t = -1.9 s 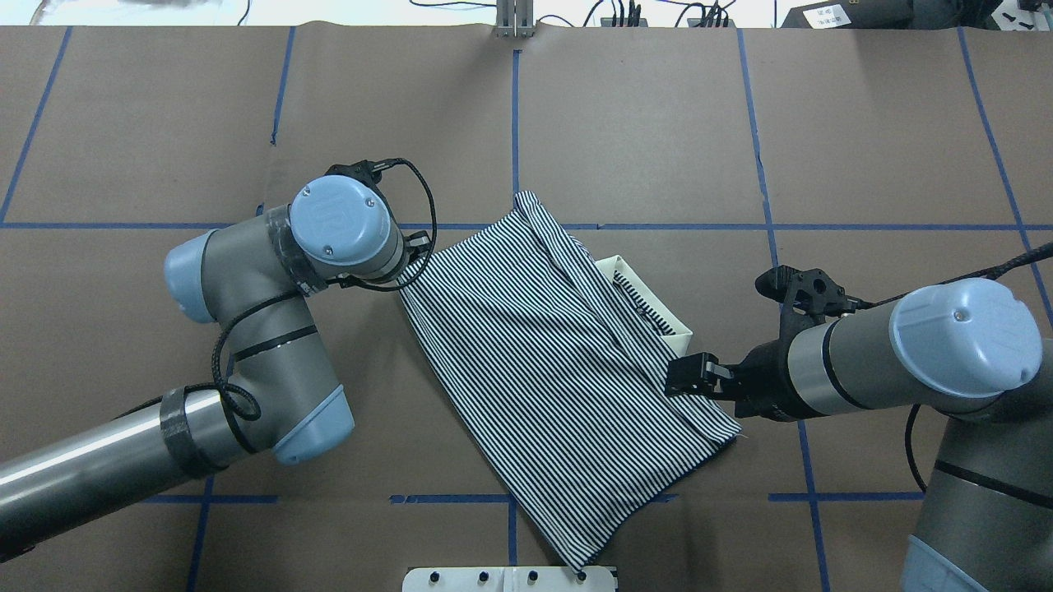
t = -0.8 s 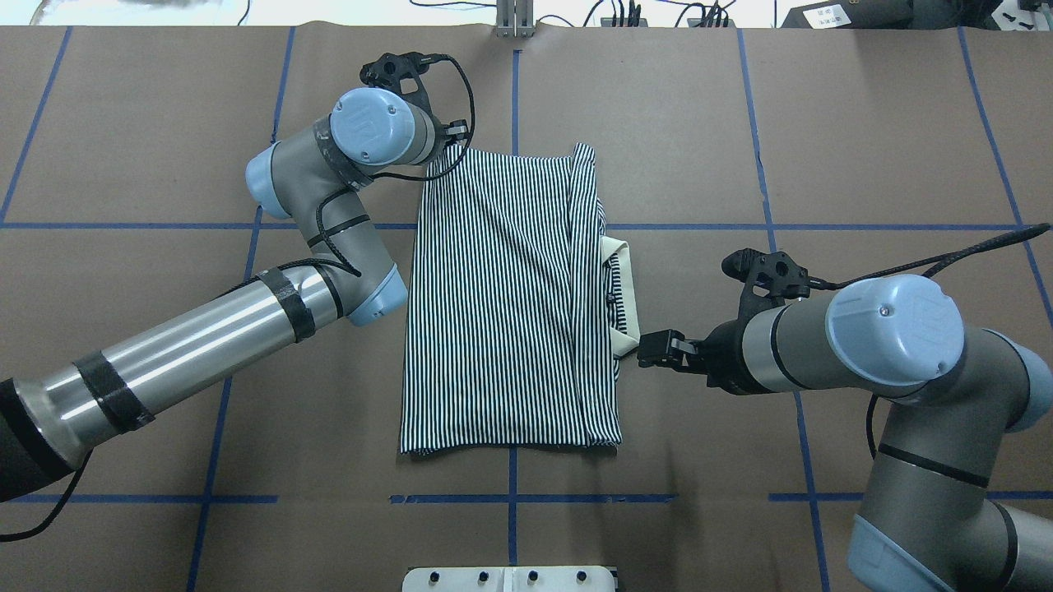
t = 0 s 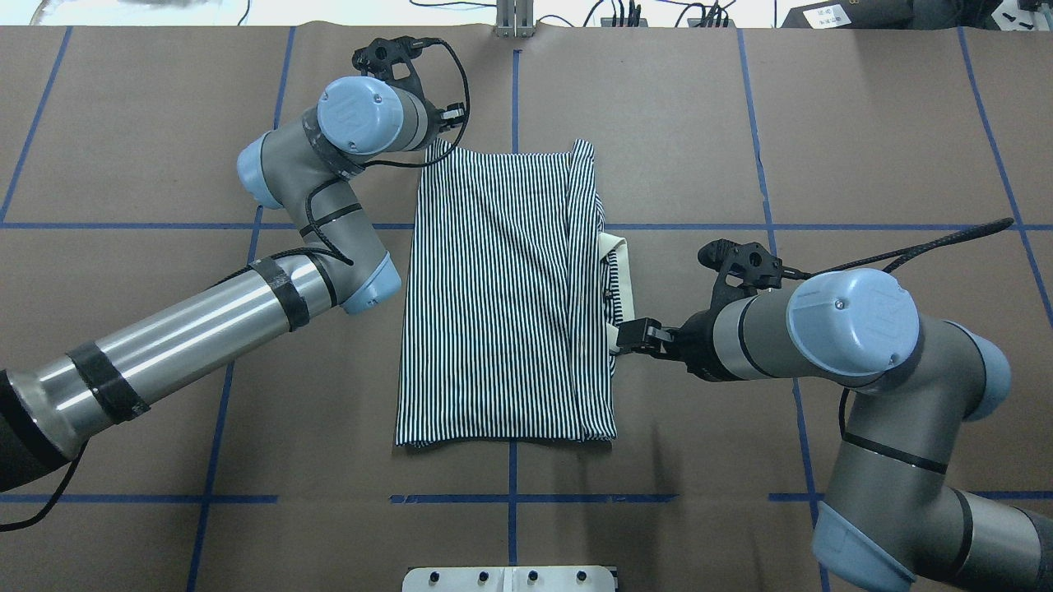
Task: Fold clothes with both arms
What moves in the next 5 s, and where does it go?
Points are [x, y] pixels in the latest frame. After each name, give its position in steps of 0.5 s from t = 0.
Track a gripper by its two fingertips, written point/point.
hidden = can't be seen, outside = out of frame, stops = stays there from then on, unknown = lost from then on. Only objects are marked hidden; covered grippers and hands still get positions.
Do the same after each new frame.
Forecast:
robot's left gripper: [431, 130]/[447, 126] [393, 149]/[444, 136] [340, 175]/[402, 165] [322, 200]/[386, 190] [322, 202]/[386, 192] [324, 202]/[387, 192] [326, 201]/[390, 191] [329, 203]/[392, 192] [331, 203]/[394, 192] [336, 208]/[399, 196] [337, 211]/[400, 199]
robot's right gripper: [625, 346]/[686, 363] [604, 340]/[670, 350] [551, 356]/[616, 357] [552, 390]/[614, 384] [568, 402]/[629, 392] [580, 406]/[640, 393] [595, 403]/[655, 388] [602, 395]/[661, 379] [617, 390]/[677, 374] [650, 382]/[711, 364] [653, 354]/[715, 334]

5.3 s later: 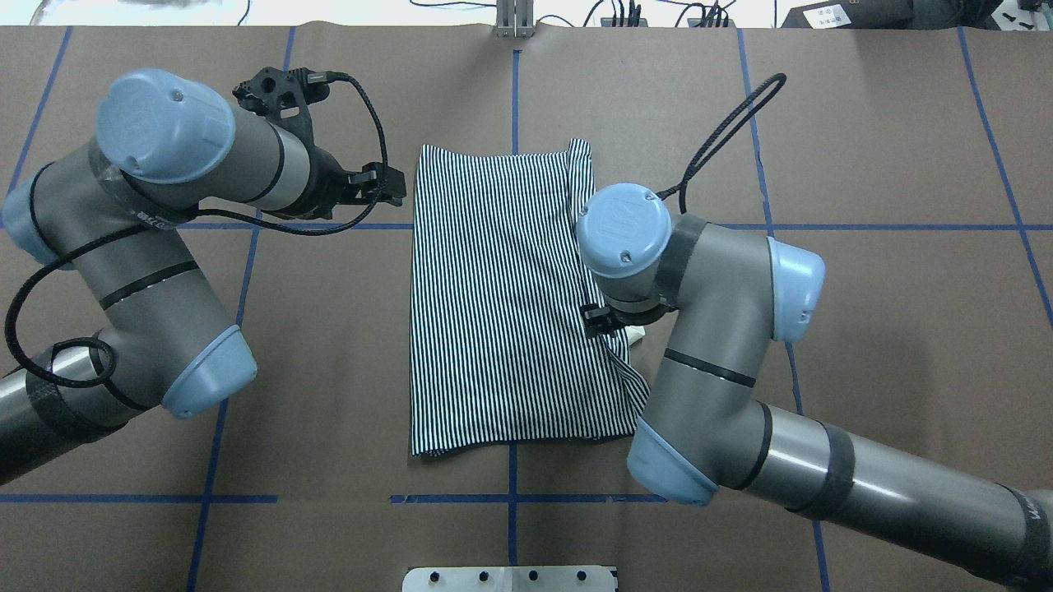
robot's left gripper: [334, 210]/[397, 198] [331, 210]/[395, 198] [331, 210]/[394, 199] [331, 210]/[394, 198] [332, 210]/[395, 198] [331, 208]/[394, 196] [312, 201]/[376, 191] [316, 238]/[378, 221] [373, 340]/[433, 315] [388, 418]/[448, 391] [395, 448]/[453, 421]
robot's right gripper: [614, 331]/[675, 310] [574, 315]/[632, 294] [584, 330]/[641, 309] [603, 329]/[658, 307] [665, 311]/[721, 284] [662, 278]/[719, 251] [580, 225]/[636, 203] [573, 224]/[633, 206] [594, 246]/[659, 238] [601, 251]/[667, 245] [603, 250]/[669, 244]

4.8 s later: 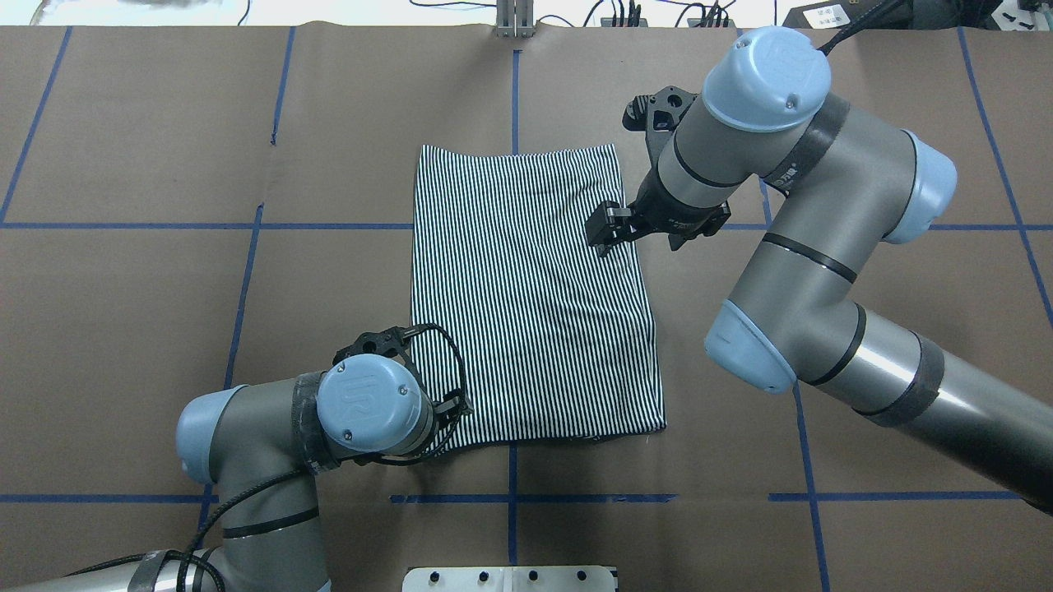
robot's left gripper: [393, 444]/[452, 416] [398, 446]/[453, 420] [422, 428]/[435, 422] [433, 423]/[434, 423] [428, 425]/[430, 424] [402, 442]/[453, 419] [401, 445]/[457, 420] [426, 436]/[440, 430] [435, 432]/[436, 432] stops
robot's right gripper: [603, 250]/[668, 244] [607, 251]/[673, 245] [611, 250]/[676, 244] [616, 252]/[681, 246] [617, 253]/[683, 247] [618, 253]/[683, 247] [618, 253]/[683, 247] [619, 253]/[684, 247] [622, 254]/[687, 249] [611, 270]/[677, 272] [564, 330]/[627, 356]

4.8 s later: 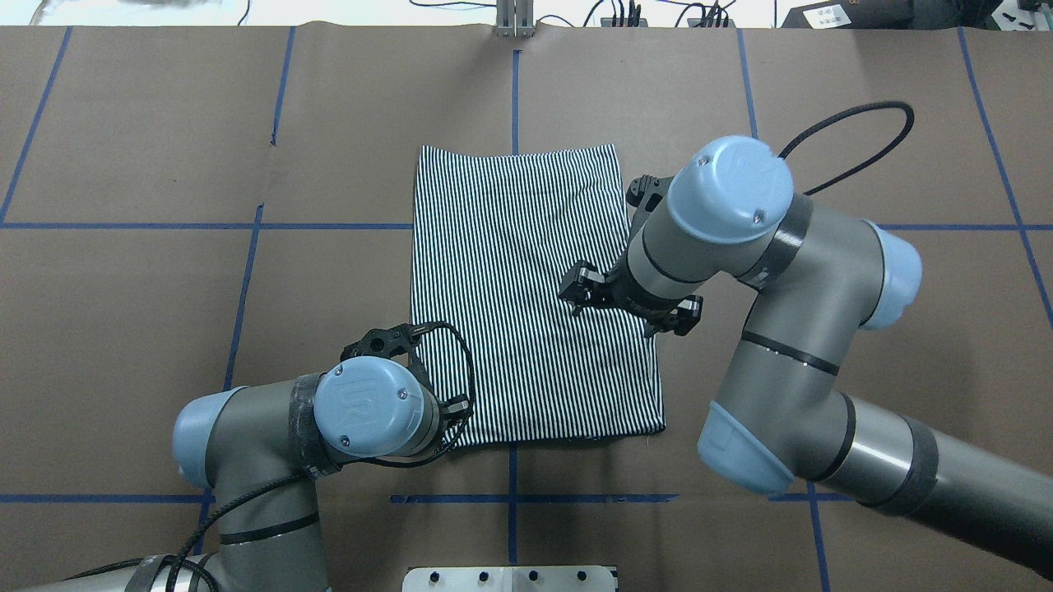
striped shirt: [531, 301] [531, 301] [531, 301] [531, 301] [531, 301] [531, 303] [530, 305] [527, 308] [518, 337] [508, 351] [507, 322]
robot's left gripper: [434, 429]/[435, 428] [434, 428]/[435, 428] [435, 429]/[436, 428] [435, 429]/[436, 429] [435, 429]/[436, 429] [435, 429]/[436, 428] [435, 429]/[436, 429] [435, 433]/[436, 433] [423, 483]/[424, 483] [415, 490]/[416, 490] [415, 392]/[416, 391]
robot's right gripper: [577, 311]/[643, 330] [558, 364]/[612, 402] [573, 389]/[623, 431] [574, 397]/[623, 438] [574, 401]/[623, 442] [589, 411]/[610, 429] [598, 415]/[601, 418] [590, 416]/[593, 418] [575, 448]/[578, 450] [566, 460]/[570, 462] [556, 377]/[559, 380]

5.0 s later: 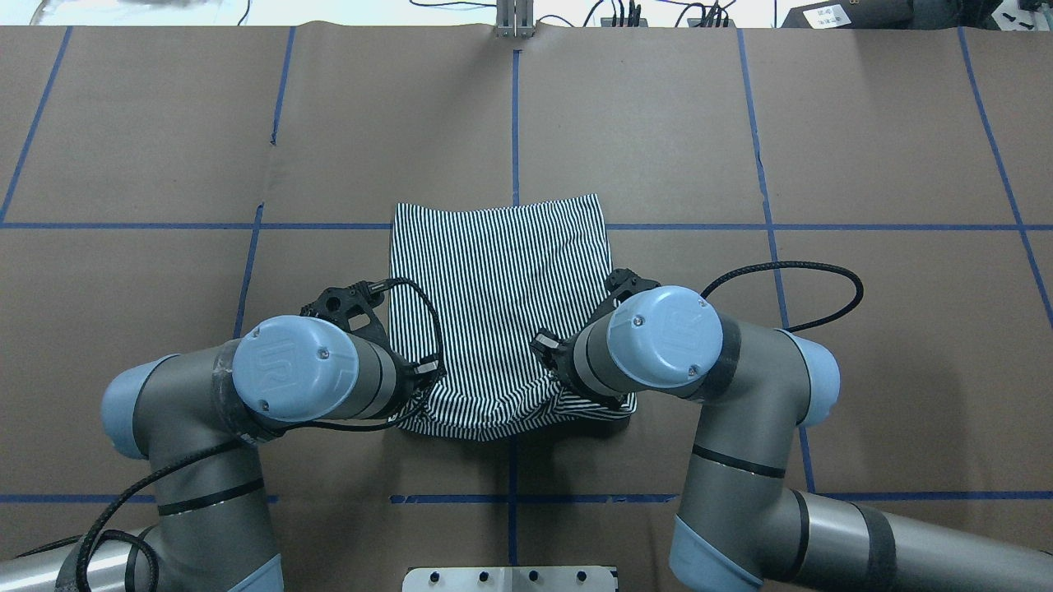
striped shirt: [507, 322] [502, 307] [503, 279] [503, 257] stops
robot's left gripper: [415, 393]/[416, 392] [411, 365]/[412, 364] [407, 270]/[408, 270] [367, 210]/[399, 191] [324, 187]/[376, 160] [226, 174]/[284, 157] [185, 169]/[246, 154] [181, 169]/[243, 154] [187, 170]/[248, 153] [153, 144]/[217, 130] outside/[31, 75]
robot's right gripper: [556, 379]/[559, 381] [542, 321]/[545, 324] [535, 226]/[538, 229] [526, 144]/[553, 168] [517, 138]/[566, 168] [509, 203]/[567, 211] [519, 227]/[575, 220] [553, 208]/[606, 194] [620, 142]/[672, 118] [680, 93]/[738, 71] [875, 82]/[940, 58]

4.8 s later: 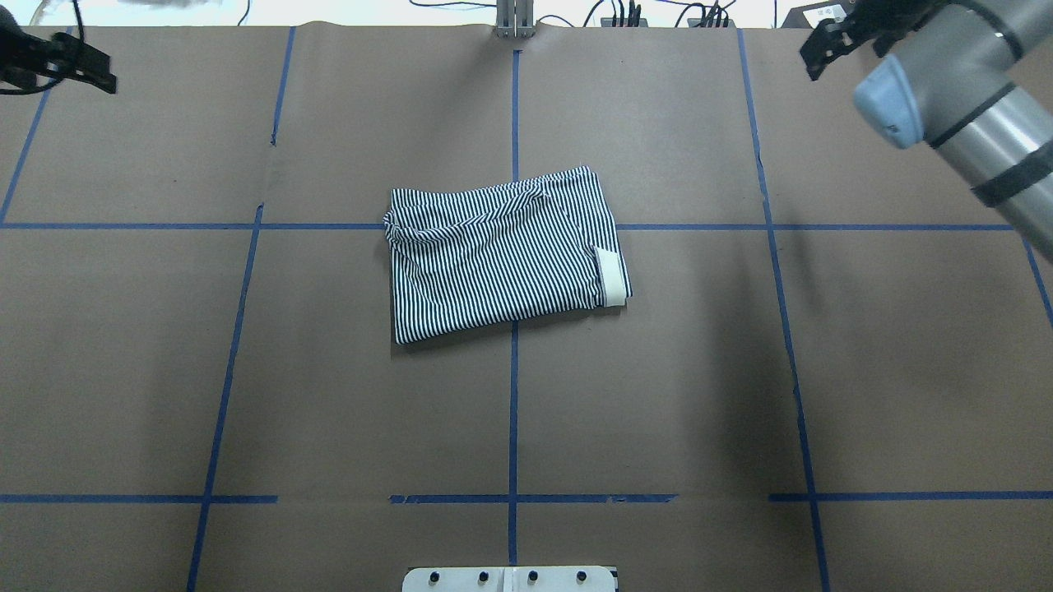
robot's left gripper: [36, 85]/[109, 88] outside outside outside outside outside outside outside stops
robot's right gripper: [814, 77]/[876, 55] [1016, 129]/outside outside outside outside outside outside stops

